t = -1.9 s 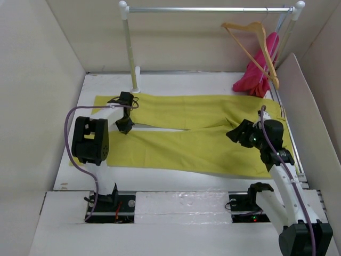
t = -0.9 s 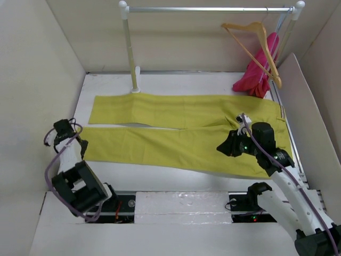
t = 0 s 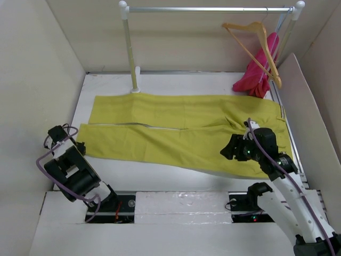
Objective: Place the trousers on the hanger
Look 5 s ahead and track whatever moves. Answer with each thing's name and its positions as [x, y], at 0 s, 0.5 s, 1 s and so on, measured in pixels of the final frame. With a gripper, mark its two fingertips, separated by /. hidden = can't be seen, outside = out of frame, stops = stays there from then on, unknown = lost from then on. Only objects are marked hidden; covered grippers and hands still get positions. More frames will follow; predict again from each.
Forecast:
yellow-green trousers: [197, 134] [201, 133] [202, 135] [203, 135] [203, 135] [202, 135] [201, 132] [202, 132] [202, 132] [202, 132] [205, 134]
robot's left gripper: [84, 153]/[84, 152] [107, 128]/[108, 127] [117, 121]/[118, 120] [114, 121]/[115, 120] [111, 121]/[112, 121] [110, 123]/[111, 123] [110, 123]/[111, 122] [112, 122]/[113, 121] [112, 122]/[114, 121] [107, 122]/[109, 121] [99, 121]/[101, 120]
robot's right gripper: [221, 152]/[231, 152] [248, 151]/[256, 158] [282, 162]/[286, 171] [282, 170]/[284, 177] [283, 169]/[286, 178] [283, 169]/[283, 169] [277, 152]/[277, 152] [292, 155]/[295, 168] [282, 162]/[283, 170] [281, 163]/[281, 163] [292, 155]/[292, 155]

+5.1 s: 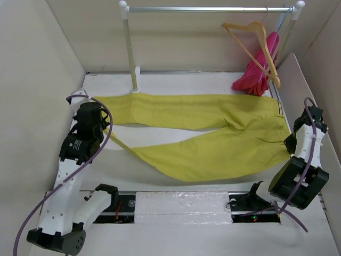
yellow-green trousers: [205, 134] [202, 136] [204, 130] [197, 121] [193, 115] [193, 115] [194, 112] stops
wooden hanger: [257, 46] [257, 47] [257, 47] [257, 47] [257, 47] [257, 46] [256, 46] [256, 46] [255, 47] [249, 49] [240, 52]
robot's left gripper: [96, 118]/[98, 117] [84, 113]/[86, 111] [89, 109]/[90, 108] [91, 101]/[92, 101] [84, 98]/[85, 97] [76, 106]/[77, 105] [86, 94]/[87, 93] [77, 89]/[91, 79] [78, 113]/[79, 111] [90, 108]/[93, 104] [92, 104]/[94, 99]
robot's right gripper: [292, 153]/[292, 153] [285, 145]/[285, 145] [288, 128]/[288, 128] [282, 103]/[282, 103] [274, 95]/[274, 95] [274, 96]/[274, 96] [271, 94]/[271, 94] [265, 89]/[272, 97] [261, 101]/[261, 101] [235, 110]/[236, 110] [221, 117]/[225, 118]

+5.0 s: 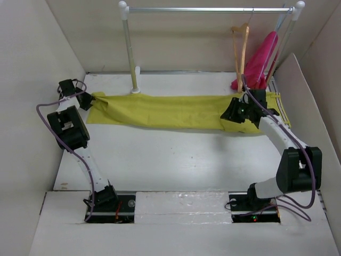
yellow-green trousers: [194, 112] [194, 112] [194, 112] [193, 113] [193, 113] [193, 113] [192, 121] [191, 129] [190, 129] [189, 129] [187, 131]
robot's left gripper: [92, 104]/[94, 99] [94, 106]/[95, 105] [80, 103]/[80, 101] [81, 125]/[87, 118] [127, 107]/[135, 102] [121, 110]/[129, 105] [102, 117]/[108, 110] [90, 129]/[96, 121] [143, 116]/[152, 112] [129, 130]/[136, 124] [152, 128]/[154, 127]
robot's right gripper: [221, 117]/[225, 118] [217, 122]/[220, 123] [220, 122]/[224, 122] [220, 123]/[224, 124] [235, 123]/[243, 128] [264, 124]/[269, 135] [276, 138]/[276, 138] [274, 141]/[280, 152] [286, 141]/[290, 154] [287, 138]/[289, 150] [292, 134]/[292, 135]

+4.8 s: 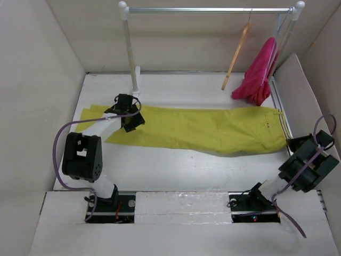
yellow-green trousers: [188, 129] [184, 135] [199, 143] [205, 147] [190, 142] [176, 140] [162, 136] [154, 140] [153, 141] [153, 141] [151, 136]
robot's left gripper: [136, 128]/[144, 124] [173, 141]/[174, 141] [198, 160]/[199, 160] [218, 163]/[219, 163] [149, 106]/[151, 105] [123, 102]/[124, 101] [111, 85]/[112, 84] [103, 79]/[104, 78] [128, 134]/[129, 133] [115, 141]/[116, 140] [141, 132]/[142, 131]
robot's right gripper: [288, 141]/[288, 141] [279, 130]/[279, 130] [294, 106]/[294, 106] [274, 100]/[274, 100] [237, 76]/[237, 76] [174, 79]/[175, 79] [137, 84]/[138, 84] [110, 122]/[121, 121] [169, 130]/[169, 130] [194, 165]/[205, 164] [196, 131]/[197, 131]

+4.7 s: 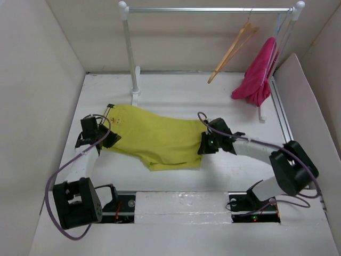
yellow-green trousers: [152, 138] [151, 135] [150, 132] stops
wooden hanger: [235, 50] [235, 50] [235, 51] [236, 52] [237, 50] [241, 49] [234, 68] [222, 99] [216, 114] [210, 129] [204, 131]
robot's left gripper: [120, 138]/[120, 137] [139, 126]/[140, 126] [149, 112]/[151, 111] [178, 129]/[187, 132] [176, 134]/[184, 136] [177, 120]/[188, 121] [193, 86]/[209, 87] [208, 93]/[223, 93] [212, 99]/[217, 98] [206, 122]/[208, 122] [199, 129]/[201, 128]
robot's right gripper: [198, 152]/[198, 152] [201, 137]/[204, 136] [199, 98]/[209, 94] [224, 57]/[238, 59] [224, 66]/[229, 68] [229, 65]/[232, 66] [231, 86]/[234, 86] [220, 112]/[223, 111] [216, 123]/[220, 122] [219, 135]/[230, 132] [209, 137]/[212, 136]

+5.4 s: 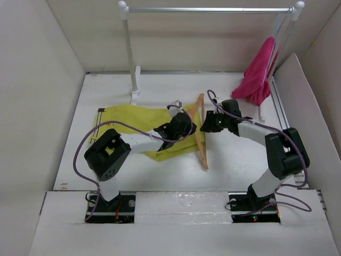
yellow-green trousers: [149, 131] [164, 131] [179, 130] [184, 132] [184, 132] [184, 131] [187, 126] [194, 119] [194, 114] [188, 111] [186, 113]
wooden hanger: [199, 127] [194, 127] [189, 127] [184, 131] [184, 134] [185, 135] [188, 120] [191, 103] [188, 99] [186, 97] [184, 98]
robot's left gripper: [194, 126]/[196, 126] [194, 126]/[196, 125] [187, 125]/[189, 124] [178, 128]/[180, 127] [183, 132]/[185, 132] [183, 130]/[185, 130] [186, 110]/[188, 110] [193, 89]/[196, 89] [187, 85]/[190, 85] [185, 82]/[188, 82] [158, 60]/[185, 56]
robot's right gripper: [200, 129]/[204, 129] [196, 129]/[196, 129] [223, 117]/[223, 117] [235, 128]/[235, 128] [236, 126]/[236, 126] [231, 127]/[234, 128] [211, 125]/[219, 122] [192, 113]/[199, 109] [179, 112]/[183, 111] [174, 110]/[175, 110] [178, 102]/[179, 102]

